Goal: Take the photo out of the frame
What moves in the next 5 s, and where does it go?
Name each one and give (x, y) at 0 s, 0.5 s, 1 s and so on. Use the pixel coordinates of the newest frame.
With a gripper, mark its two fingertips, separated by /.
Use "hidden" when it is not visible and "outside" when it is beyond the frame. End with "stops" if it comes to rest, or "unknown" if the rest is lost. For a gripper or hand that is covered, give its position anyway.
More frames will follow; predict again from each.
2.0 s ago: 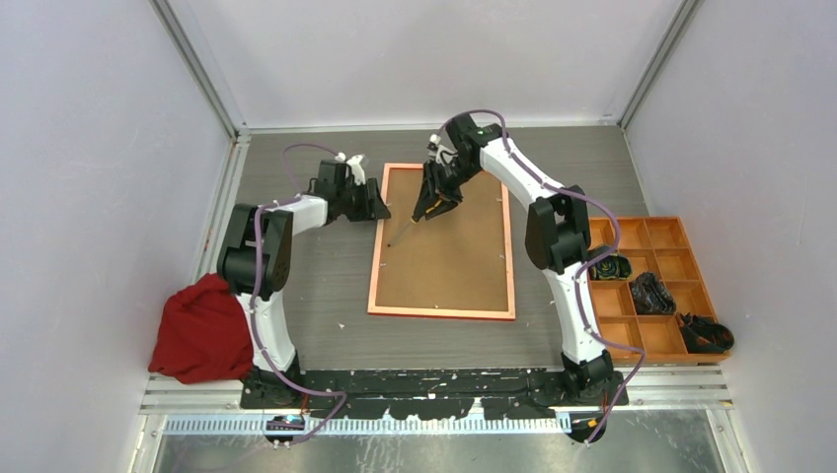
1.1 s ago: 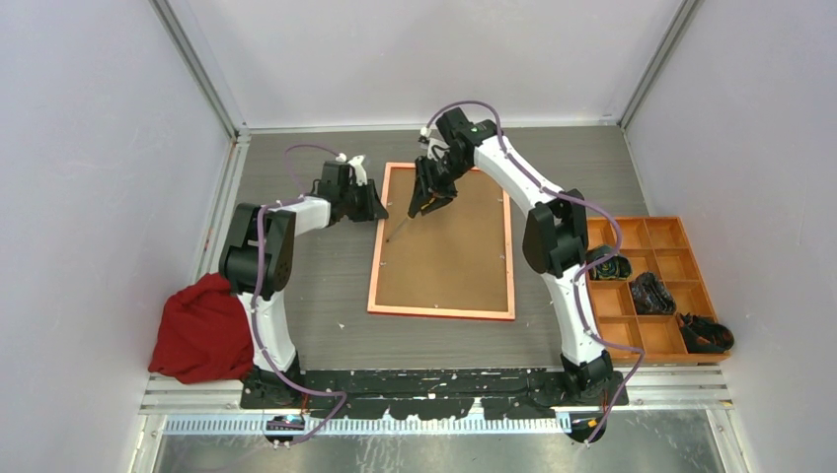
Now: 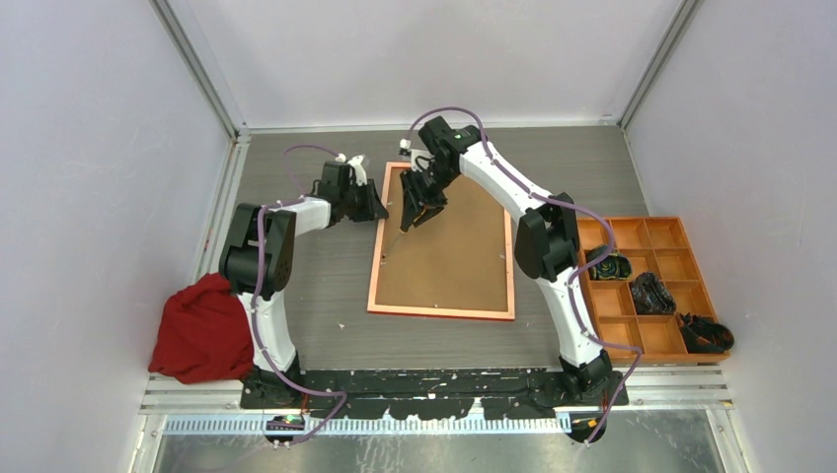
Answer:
black and yellow screwdriver: (405, 230) (406, 232) (407, 234) (408, 236) (408, 239) (407, 243) (403, 247) (402, 246) (406, 237) (414, 228) (428, 230)
robot's right gripper: (403, 227)/(413, 226) (402, 230)/(411, 230) (406, 235)/(414, 234) (409, 239)/(416, 237) (412, 248)/(418, 245) (414, 251)/(420, 247) (414, 254)/(419, 248) (414, 250)/(420, 244) (416, 245)/(423, 237) (420, 243)/(426, 235) (459, 226)/(464, 219)

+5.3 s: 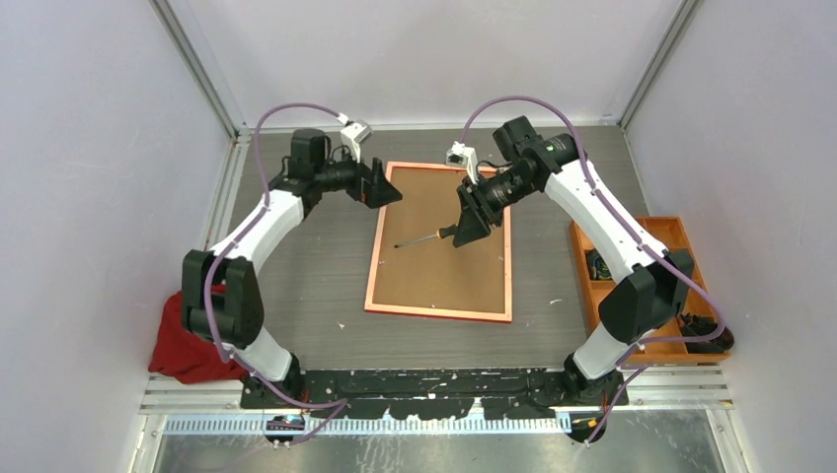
black and yellow screwdriver: (438, 235) (437, 243) (438, 242) (439, 236) (441, 231) (439, 230) (436, 228) (434, 225) (435, 218) (426, 217) (414, 220)
robot's left gripper: (381, 181)/(402, 195) (419, 219)/(421, 244) (426, 254)/(426, 255) (432, 256)/(433, 257) (435, 247)/(435, 248) (432, 243)/(432, 243) (433, 244)/(433, 244) (421, 228)/(425, 232) (373, 191)/(395, 200) (366, 213)/(386, 218) (369, 217)/(383, 219)
robot's right gripper: (455, 243)/(458, 236) (454, 251)/(456, 245) (451, 249)/(454, 242) (439, 227)/(450, 222) (439, 211)/(445, 209) (443, 219)/(449, 215) (446, 220)/(449, 218) (442, 219)/(446, 218) (442, 205)/(450, 205) (426, 209)/(436, 210) (408, 218)/(418, 220)

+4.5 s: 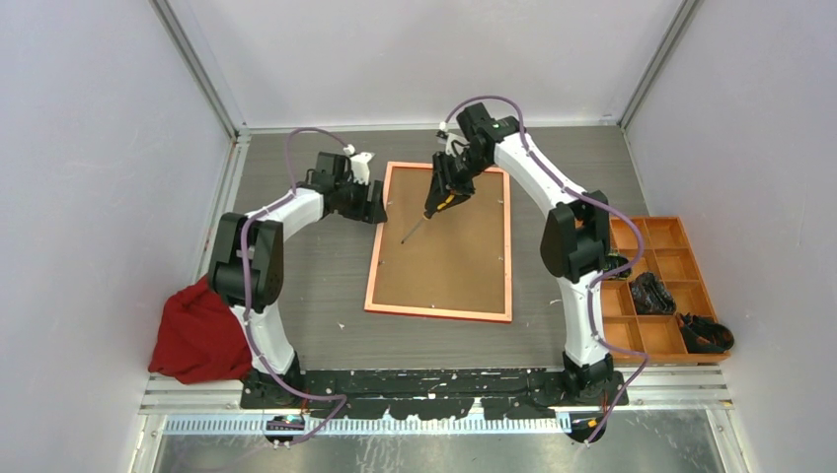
black and yellow screwdriver: (426, 217) (415, 220) (407, 222) stops
robot's left gripper: (366, 213)/(386, 218) (369, 217)/(383, 219) (379, 220)/(388, 221) stops
robot's right gripper: (427, 209)/(436, 210) (408, 218)/(418, 220) (404, 215)/(413, 218) (403, 218)/(413, 221) (404, 216)/(413, 220) (408, 212)/(417, 216) (408, 217)/(417, 220) stops

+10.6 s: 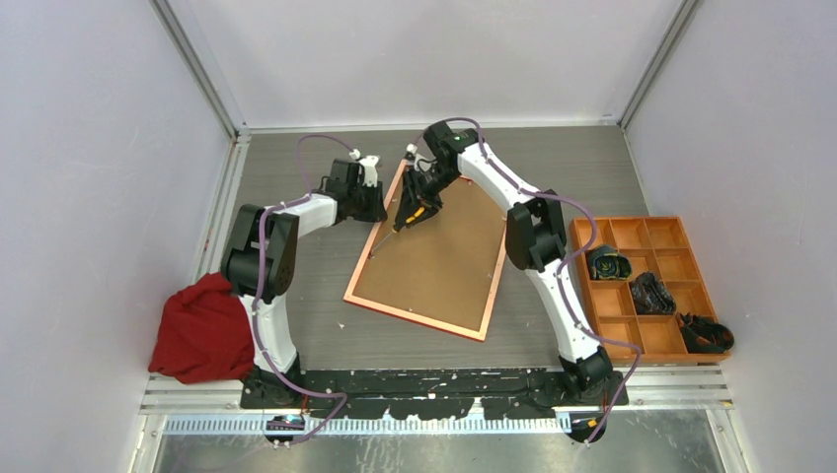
wooden picture frame: (437, 246) (437, 246) (437, 246) (434, 246) (432, 247) (432, 247) (432, 247) (432, 247) (432, 241) (446, 236) (456, 235)
black and yellow screwdriver: (398, 230) (398, 231) (398, 232) (395, 234) (392, 236) (400, 234) (410, 228) (444, 206) (486, 179) (497, 177) (497, 178)
robot's left gripper: (381, 215)/(386, 216) (381, 215)/(386, 216) (381, 215)/(386, 216) (379, 215)/(384, 215) (379, 214)/(384, 215) (379, 214)/(384, 215) (379, 214)/(384, 214) (375, 214)/(380, 214) (366, 215)/(371, 212) (390, 224)/(394, 221) (392, 230)/(402, 223)
robot's right gripper: (396, 225)/(404, 228) (396, 229)/(405, 231) (397, 233)/(406, 235) (393, 238)/(402, 242) (392, 240)/(400, 244) (393, 242)/(402, 245) (415, 238)/(422, 234) (442, 220)/(452, 216) (480, 198)/(492, 196) (496, 183)/(508, 182) (494, 188)/(506, 187)

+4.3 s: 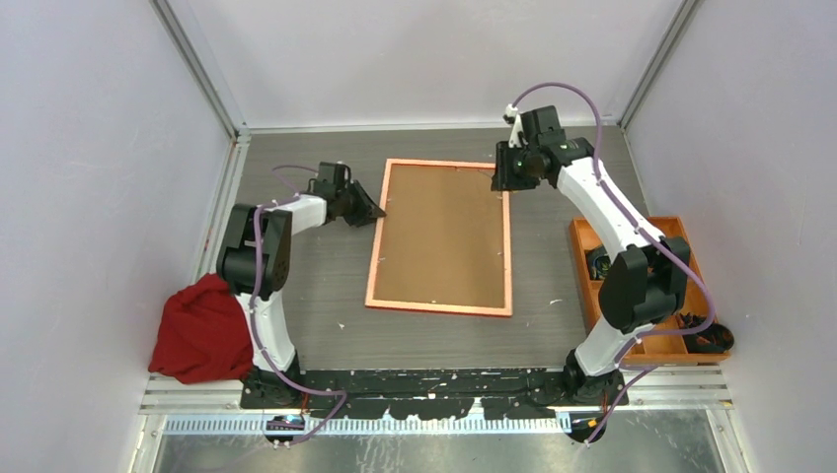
wooden picture frame: (442, 236) (453, 236) (464, 237) (471, 239) stops
black and yellow screwdriver: (497, 176) (497, 178) (495, 179) (485, 188) (463, 222) (451, 241) (450, 240) (452, 222) (454, 208) (452, 200) (448, 193)
robot's left gripper: (379, 219)/(383, 215) (390, 228)/(398, 223) (398, 236)/(411, 231) (380, 214)/(402, 209) (403, 190)/(418, 209) (427, 237)/(425, 260) (435, 264)/(435, 264) (441, 233)/(441, 233) (446, 225)/(446, 225) (447, 230)/(447, 230) (394, 193)/(409, 192)
robot's right gripper: (493, 189)/(505, 188) (495, 188)/(506, 187) (494, 186)/(505, 185) (488, 198)/(497, 195) (471, 234)/(475, 227) (463, 248)/(465, 240) (463, 251)/(465, 244) (454, 194)/(469, 192) (452, 169)/(462, 175) (452, 176)/(458, 180) (456, 158)/(465, 160)

